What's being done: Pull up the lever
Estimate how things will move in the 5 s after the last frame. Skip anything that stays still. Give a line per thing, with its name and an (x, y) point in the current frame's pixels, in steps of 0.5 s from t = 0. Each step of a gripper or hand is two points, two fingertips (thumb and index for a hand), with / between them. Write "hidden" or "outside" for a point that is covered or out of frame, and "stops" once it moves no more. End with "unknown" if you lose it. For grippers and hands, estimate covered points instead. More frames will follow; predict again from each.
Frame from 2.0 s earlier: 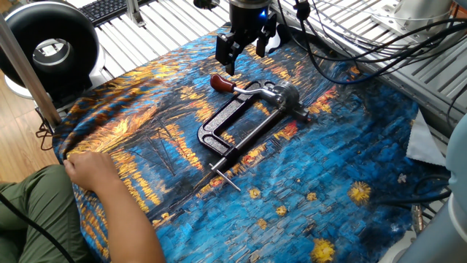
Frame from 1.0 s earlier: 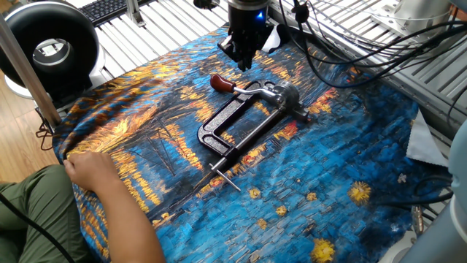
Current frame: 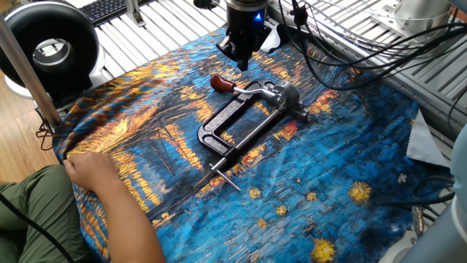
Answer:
gripper: (242, 69)/(243, 69) (241, 70)/(242, 70) (241, 70)/(241, 70) (241, 69)/(242, 69) (236, 74)/(248, 66) (227, 75)/(242, 63) (226, 79)/(242, 62) (226, 85)/(242, 67) stops

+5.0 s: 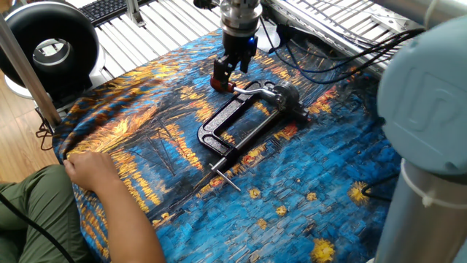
human hand: (66, 161)/(74, 155) (69, 161)/(77, 154) (72, 162)/(81, 152) (92, 158)/(104, 147) (138, 147)/(157, 136) (184, 136)/(210, 125) stops
gripper: (224, 87)/(242, 73) (220, 90)/(237, 76) (218, 93)/(233, 80) (220, 94)/(233, 84) (224, 94)/(233, 86) (226, 93)/(232, 88) (227, 92)/(232, 88) (230, 89)/(234, 86) (234, 86)/(237, 83) (239, 82)/(242, 81) (246, 82)/(248, 80)

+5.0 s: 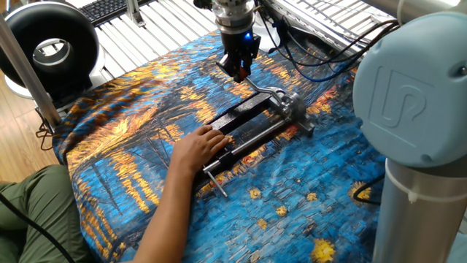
gripper: (245, 82)/(247, 80) (250, 82)/(252, 80) (245, 86)/(255, 77) (244, 87)/(254, 79) (250, 84)/(256, 79) (247, 82)/(248, 81) (231, 81)/(231, 80) (227, 75)/(227, 75) (230, 75)/(230, 74) (223, 69)/(223, 69) (211, 67)/(211, 67)

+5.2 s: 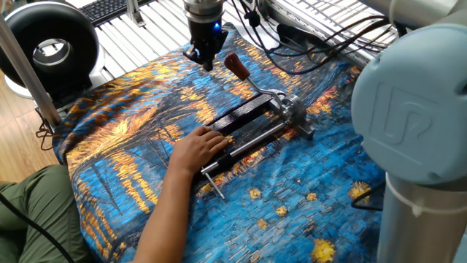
gripper: (208, 69)/(208, 69) (207, 67)/(207, 66) (208, 58)/(209, 58) (212, 59)/(212, 59) (217, 64)/(217, 64) (223, 68)/(223, 68) (227, 72)/(228, 71) (232, 70)/(232, 70) (235, 67)/(236, 67) (239, 64)/(240, 64) (244, 60)/(245, 60)

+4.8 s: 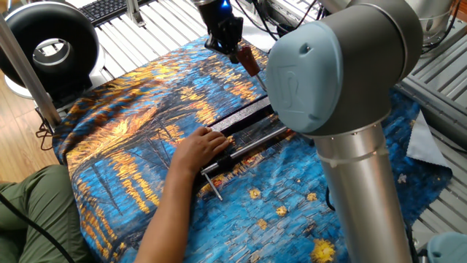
gripper: (241, 63)/(241, 62) (247, 58)/(247, 57) (255, 55)/(255, 55) (263, 53)/(263, 53) (262, 54)/(262, 54) (229, 58)/(229, 57) (212, 56)/(212, 55) (219, 58)/(219, 58) (234, 55)/(234, 55) (247, 53)/(247, 53) (257, 52)/(257, 52)

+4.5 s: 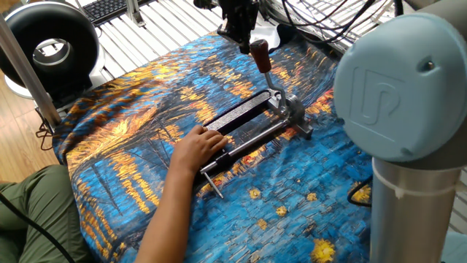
gripper: (248, 53)/(248, 53) (257, 52)/(258, 52) (261, 53)/(262, 53) (254, 51)/(255, 51) (241, 50)/(241, 49) (255, 51)/(255, 51) (267, 51)/(267, 51) (275, 53)/(275, 53) (278, 56)/(278, 55) (271, 50)/(271, 50) (253, 46)/(254, 46)

